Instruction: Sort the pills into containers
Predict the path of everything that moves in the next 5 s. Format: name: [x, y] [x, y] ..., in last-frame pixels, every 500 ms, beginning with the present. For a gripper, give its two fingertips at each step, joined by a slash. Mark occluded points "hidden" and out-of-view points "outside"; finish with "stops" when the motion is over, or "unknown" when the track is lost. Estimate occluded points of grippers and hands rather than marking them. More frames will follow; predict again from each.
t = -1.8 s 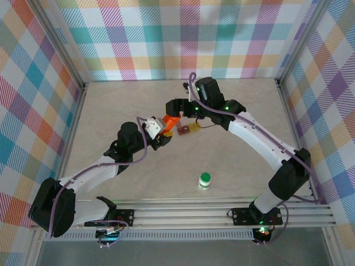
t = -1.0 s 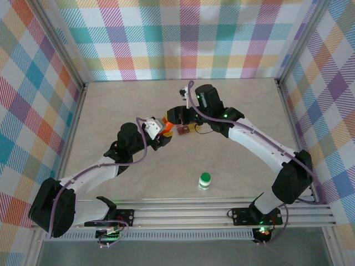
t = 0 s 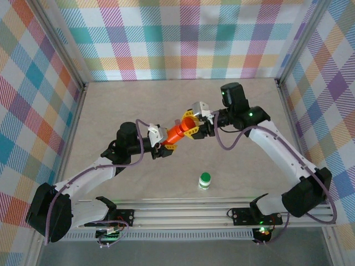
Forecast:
orange pill bottle: [174, 135] [172, 130] [174, 127] [175, 127] stops
orange bottle cap: [187, 124] [200, 126] [204, 129] [205, 130] stops
robot's left gripper: [173, 135]/[176, 145] [167, 130]/[173, 138] [167, 130]/[173, 137] [168, 131]/[173, 139] [165, 133]/[170, 140] [165, 132]/[169, 139] [165, 130]/[168, 138] [163, 130]/[166, 138] [164, 129]/[166, 137] stops
robot's right gripper: [185, 133]/[183, 123] [195, 125]/[200, 119] [198, 133]/[203, 128] [198, 133]/[204, 128] [198, 133]/[204, 128] [198, 133]/[204, 128] [197, 134]/[203, 129] stops

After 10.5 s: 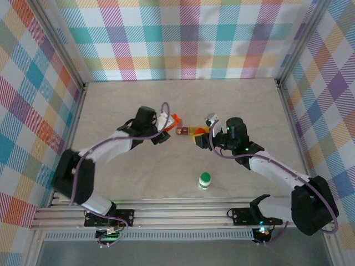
orange pill bottle: [170, 123] [164, 126] [160, 130] [159, 138] [160, 141] [162, 140] [163, 139] [164, 139] [167, 140] [170, 140] [171, 139]
orange bottle cap: [200, 133] [183, 125] [169, 120] [168, 127] [170, 130] [170, 130] [171, 130] [171, 130] [173, 132] [178, 132] [180, 131]
robot's left gripper: [162, 126]/[168, 134] [162, 120]/[169, 128] [164, 128]/[170, 138] [162, 136]/[168, 146] [165, 139]/[170, 149] [166, 140]/[171, 150] [164, 137]/[170, 147] [165, 137]/[171, 146] [167, 136]/[174, 145] [170, 137]/[176, 147] [172, 136]/[178, 145]
robot's right gripper: [193, 136]/[198, 132] [186, 118]/[189, 111] [164, 127]/[165, 119] [165, 133]/[165, 125] [167, 138]/[166, 130] [167, 141]/[166, 133] [166, 135]/[169, 129] [167, 130]/[172, 128] [166, 128]/[174, 126] [167, 123]/[177, 123] [169, 118]/[178, 119]

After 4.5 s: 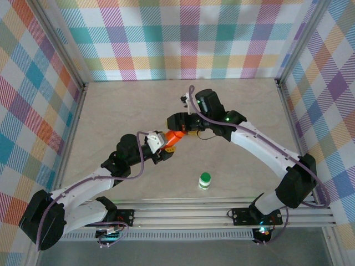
orange pill bottle: [170, 140] [171, 139] [173, 137] [175, 134] [173, 139] [173, 143] stops
orange bottle cap: [178, 132] [180, 131] [181, 128] [183, 125] [182, 131] [181, 136] stops
robot's left gripper: [170, 137]/[176, 147] [172, 136]/[178, 145] [174, 134]/[180, 143] [175, 133]/[181, 141] [174, 137]/[179, 147] [173, 140]/[177, 150] [173, 142]/[177, 152] [174, 142]/[178, 153] [174, 143]/[178, 154] [173, 144]/[177, 155] [172, 141]/[176, 152]
robot's right gripper: [167, 123]/[177, 122] [169, 118]/[178, 119] [167, 115]/[176, 117] [170, 111]/[178, 112] [183, 109]/[190, 102] [187, 130]/[184, 112] [187, 141]/[181, 125] [185, 145]/[178, 131] [185, 145]/[180, 135] [184, 145]/[181, 137] [182, 143]/[180, 135]

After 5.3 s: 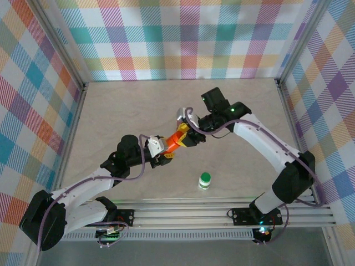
orange pill bottle: [171, 144] [167, 140] [165, 138] [167, 140] [168, 140] [169, 141] [171, 144] [172, 146] [171, 145] [166, 140] [165, 137]
orange bottle cap: [179, 137] [175, 133] [172, 131] [175, 132] [176, 133] [177, 135] [179, 138] [181, 140] [180, 139] [172, 133] [171, 130]
robot's left gripper: [171, 143]/[175, 153] [164, 141]/[170, 150] [162, 136]/[169, 145] [164, 136]/[170, 146] [168, 137]/[174, 148] [169, 137]/[174, 147] [172, 143]/[176, 154] [173, 143]/[177, 154] [172, 143]/[176, 153] [165, 137]/[171, 147] [165, 137]/[171, 147]
robot's right gripper: [178, 143]/[178, 136] [169, 135]/[173, 134] [167, 127]/[172, 128] [166, 125]/[175, 126] [169, 118]/[180, 119] [184, 111]/[190, 102] [187, 144]/[181, 125] [182, 150]/[177, 135] [179, 147]/[177, 139] [168, 134]/[173, 133] [165, 122]/[174, 122]

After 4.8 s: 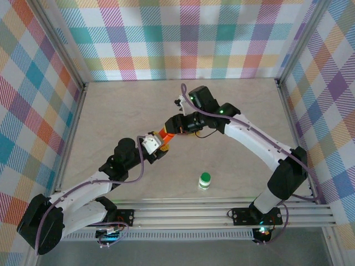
orange pill bottle: [164, 137] [166, 137] [166, 137] [169, 141] [171, 144] [171, 144] [170, 144] [168, 141] [169, 140] [171, 144] [172, 145]
orange bottle cap: [170, 130] [173, 131] [174, 131] [176, 135] [179, 139] [179, 139] [177, 137] [175, 135] [176, 134] [179, 139] [180, 140]
robot's left gripper: [162, 136]/[169, 145] [165, 134]/[172, 144] [166, 134]/[172, 144] [169, 139]/[175, 150] [171, 142]/[176, 153] [171, 143]/[176, 154] [169, 143]/[174, 153] [166, 140]/[172, 149] [169, 137]/[175, 148] [171, 141]/[176, 151] [172, 142]/[176, 153]
robot's right gripper: [166, 129]/[173, 129] [169, 117]/[179, 117] [180, 107]/[188, 98] [183, 136]/[180, 119] [183, 147]/[176, 130] [180, 146]/[176, 138] [174, 143]/[175, 137] [169, 132]/[176, 131] [186, 115]/[193, 106] [183, 148]/[176, 129] [183, 148]/[177, 135]

